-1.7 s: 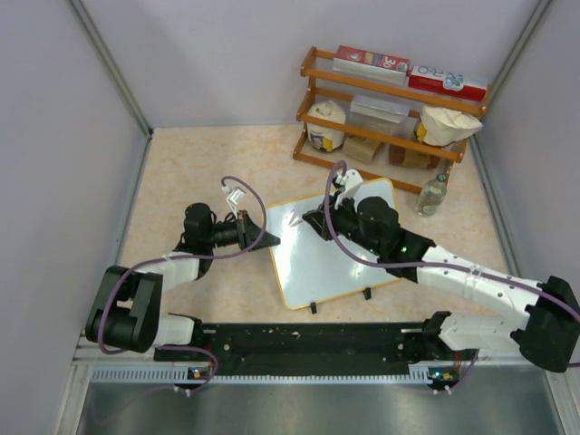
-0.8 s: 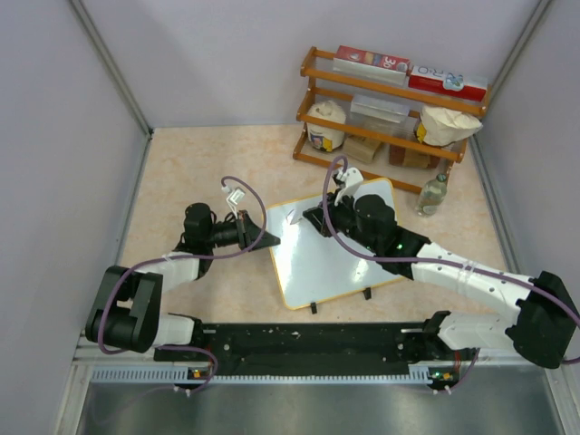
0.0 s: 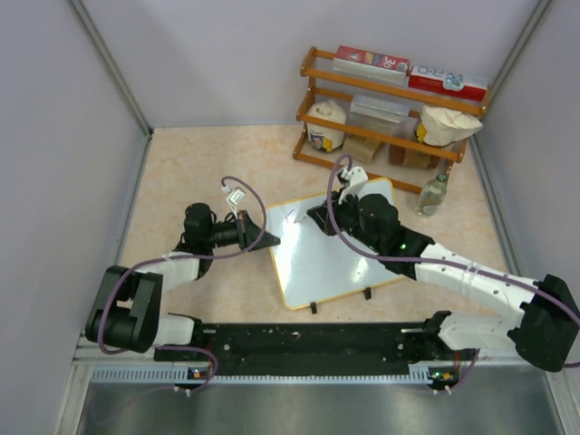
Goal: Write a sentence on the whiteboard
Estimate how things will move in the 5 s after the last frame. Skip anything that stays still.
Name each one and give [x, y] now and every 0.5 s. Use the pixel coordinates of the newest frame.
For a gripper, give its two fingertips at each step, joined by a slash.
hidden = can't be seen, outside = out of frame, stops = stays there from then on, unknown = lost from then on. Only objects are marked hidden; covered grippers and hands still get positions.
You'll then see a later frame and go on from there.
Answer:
white marker pen: [310, 213] [313, 214] [315, 214] [316, 216] [315, 222] [318, 219] [318, 218] [319, 217] [320, 218] stops
robot's right gripper: [310, 209]/[312, 209] [320, 207]/[321, 207] [319, 209]/[320, 209] [316, 212]/[317, 212] [316, 218]/[317, 217] [319, 214]/[320, 214] [320, 212]/[321, 212] [320, 212]/[321, 212] [320, 213]/[321, 213] stops

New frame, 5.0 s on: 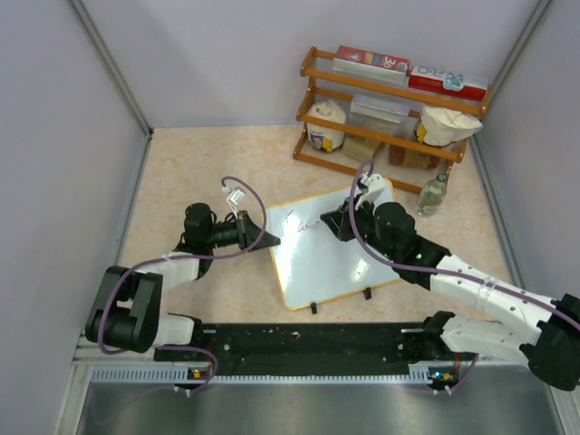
white marker pen: [324, 218] [325, 212] [325, 211] [324, 216] [325, 219] [325, 208] [324, 205] [329, 204] [329, 208] [331, 211] [334, 211]
robot's right gripper: [324, 214]/[325, 214] [327, 205]/[328, 205] [326, 206]/[327, 206] [325, 212]/[326, 212] [325, 215]/[326, 215] [326, 202]/[327, 202] [324, 202]/[325, 202] [330, 199]/[332, 199] [331, 205]/[332, 205] [331, 207]/[332, 207] [336, 206]/[337, 206]

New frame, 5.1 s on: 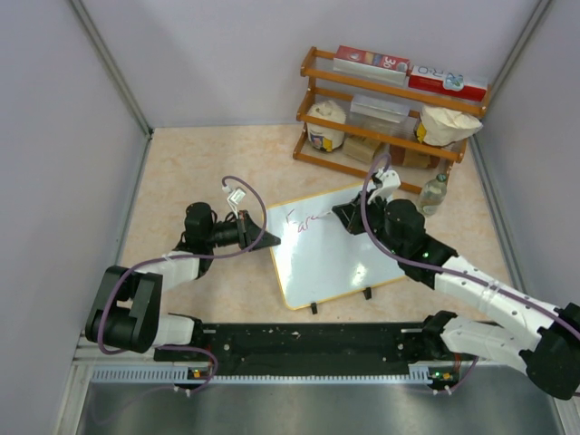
white marker pen: [334, 211] [334, 210] [333, 210] [333, 213] [334, 217] [335, 214] [336, 205] [336, 198] [336, 203] [336, 213] [337, 216]
robot's right gripper: [336, 206]/[337, 206] [336, 205]/[337, 205] [334, 206]/[335, 206] [334, 209]/[335, 209] [335, 214]/[336, 214] [337, 212]/[338, 212] [340, 192]/[341, 192] [338, 194]/[339, 193] [338, 200]/[339, 200] [338, 209]/[339, 209] [338, 212]/[339, 211]

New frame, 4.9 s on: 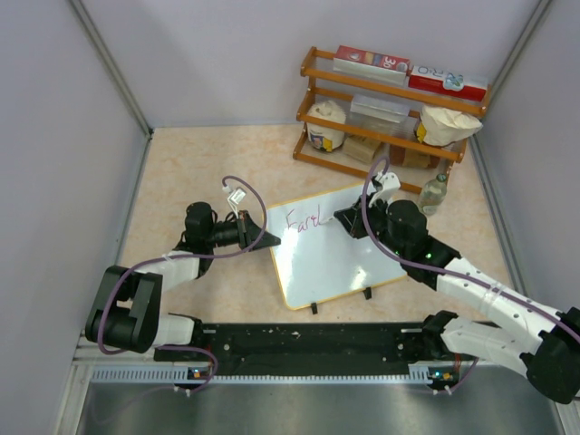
white marker pen: [337, 216] [336, 215] [338, 213] [339, 212] [341, 210] [342, 215] [350, 213] [362, 208] [361, 210] [360, 208] [361, 205]
robot's right gripper: [338, 212]/[339, 211] [338, 211]/[339, 210] [340, 203]/[341, 203] [341, 203]/[342, 203] [343, 206]/[344, 206] [343, 211]/[344, 211] [352, 208]/[353, 208] [366, 202]/[367, 202] [364, 205]/[365, 205] [358, 205]/[359, 205] [362, 200]/[363, 200]

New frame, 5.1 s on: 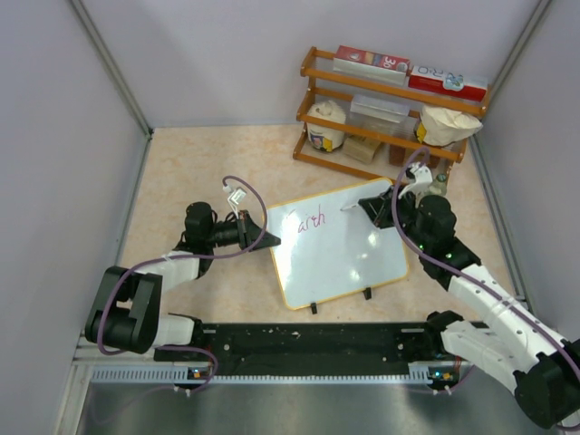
white marker pen: [361, 204] [360, 204] [360, 206] [360, 207] [360, 205] [359, 206] [358, 211] [357, 215] [360, 210] [364, 199] [363, 200]
robot's right gripper: [362, 199]/[363, 199] [359, 200]/[360, 199] [359, 205]/[360, 205] [362, 203]/[363, 203] [362, 201]/[363, 200] [362, 201]/[363, 201] [363, 207]/[364, 207] [359, 214]/[360, 214] [360, 208]/[361, 208] [367, 194]/[368, 194] [365, 196]/[366, 196]

